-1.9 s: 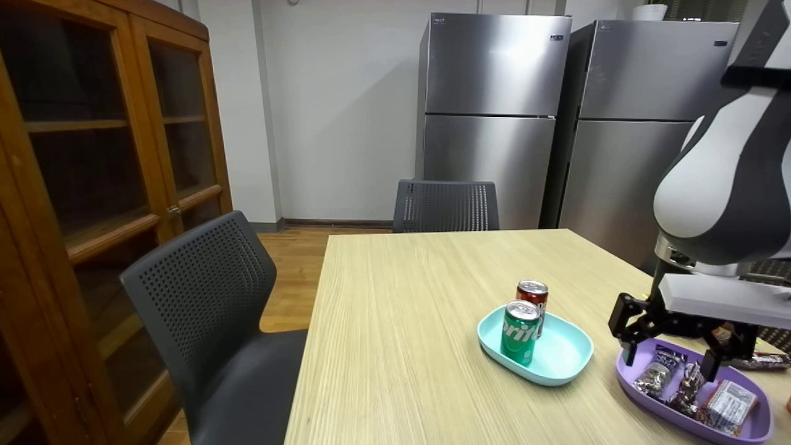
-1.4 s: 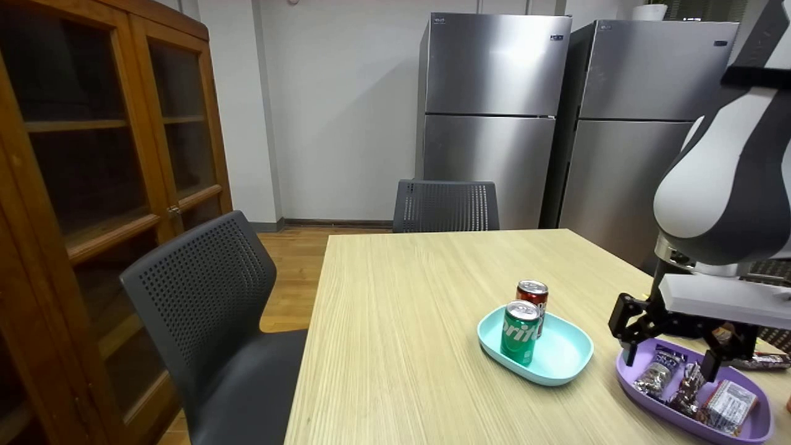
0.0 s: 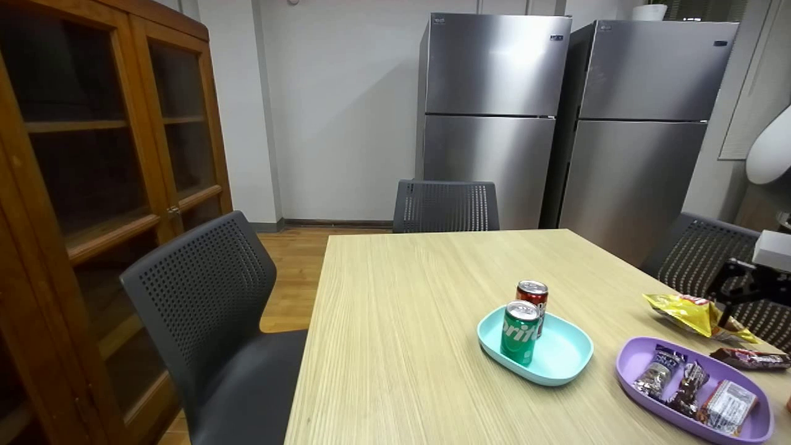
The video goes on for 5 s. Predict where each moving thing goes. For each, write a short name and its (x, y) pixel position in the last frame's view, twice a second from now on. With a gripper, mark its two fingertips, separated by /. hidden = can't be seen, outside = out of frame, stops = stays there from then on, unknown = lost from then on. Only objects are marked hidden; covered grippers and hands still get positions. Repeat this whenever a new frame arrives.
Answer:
orange soda can: (790, 404) (790, 404) (790, 404) (790, 404) (790, 404) (790, 404) (790, 404) (789, 397) (789, 384) (789, 371) (761, 344)
gripper: outside/(724, 326) outside/(776, 334) outside outside outside outside/(790, 352) outside/(789, 358) outside outside outside outside/(775, 331)

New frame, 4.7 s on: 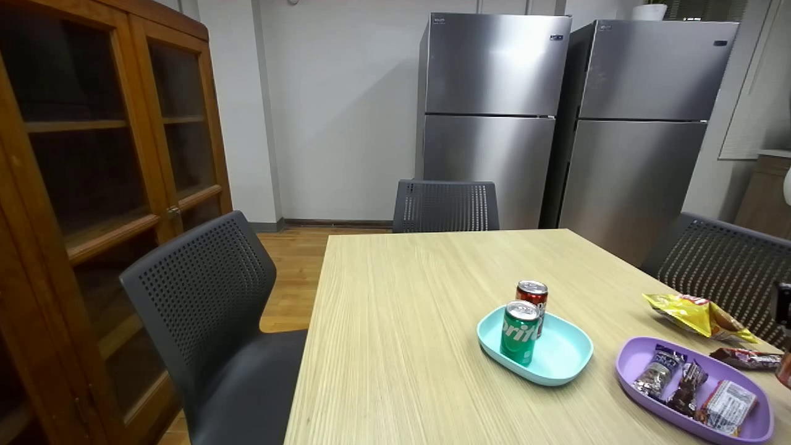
orange soda can: (789, 367) (748, 333) (704, 313) (657, 313) (611, 314) (596, 315) (581, 317) (569, 319) (568, 325) stops
gripper: outside outside/(754, 320) (717, 304)/(680, 306) (660, 303)/(636, 312) (625, 304)/(609, 316) (607, 302)/(593, 315) (595, 304)/(582, 317) (581, 310)/(569, 323) (579, 316)/(567, 330) (583, 305)/(564, 326) (597, 291)/(577, 311)

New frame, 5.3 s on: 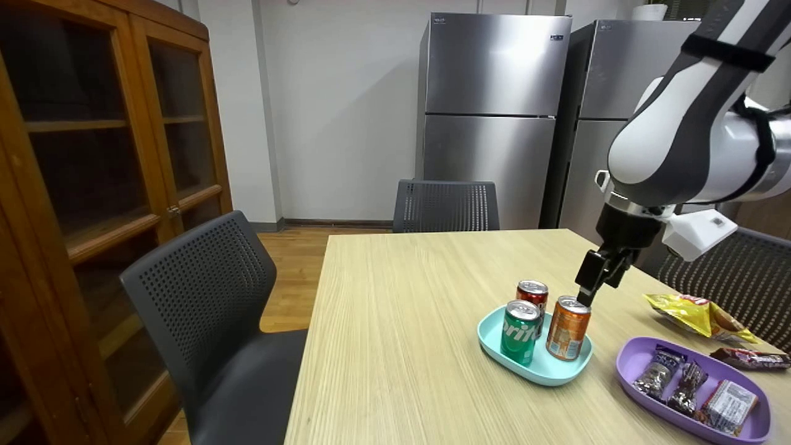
gripper: (608, 284)/(585, 303) (645, 285)/(606, 289) (700, 293)/(647, 283) (730, 301)/(669, 287) (730, 301)/(669, 287) (758, 313)/(689, 292) outside/(722, 302) outside/(727, 302) (786, 336)/(723, 310) (790, 356)/(728, 329) (788, 368)/(727, 341)

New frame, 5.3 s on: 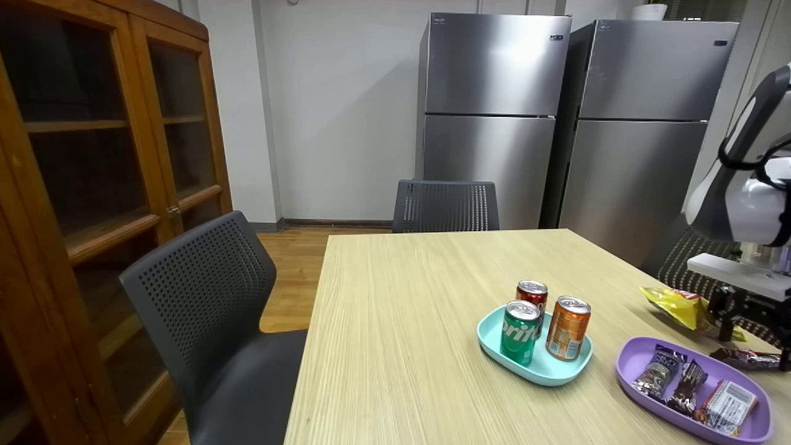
dark brown candy bar: (751, 358) (757, 359) (759, 356) (759, 343) (746, 329) (704, 327) (676, 332) (664, 341) (654, 349) (648, 356) (644, 363)
gripper: (786, 369)/(728, 343) (771, 367)/(743, 354) (762, 361)/(753, 357) (775, 343)/(766, 339) (756, 328)/(747, 325) (710, 326)/(701, 323) (676, 328)/(667, 325) (663, 339)/(654, 336) (658, 349)/(650, 346) (658, 353)/(646, 349) (679, 355)/(633, 339)

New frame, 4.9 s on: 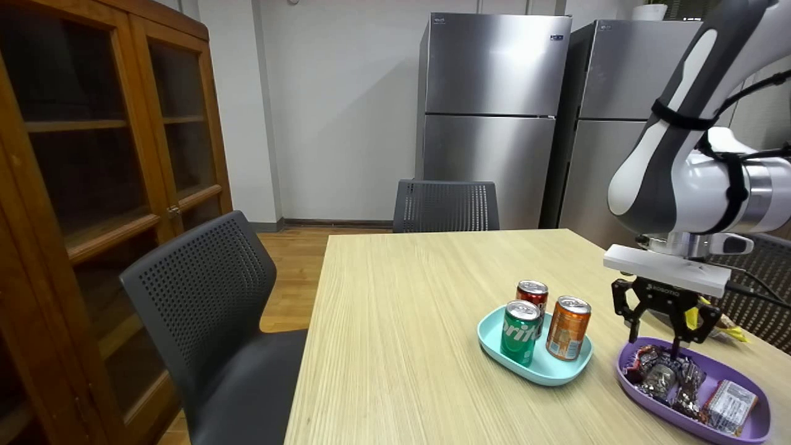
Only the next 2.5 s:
gripper: (673, 356)/(636, 342) (716, 346)/(649, 325) (772, 336)/(693, 318) outside/(722, 330) outside/(738, 343) outside/(748, 342)

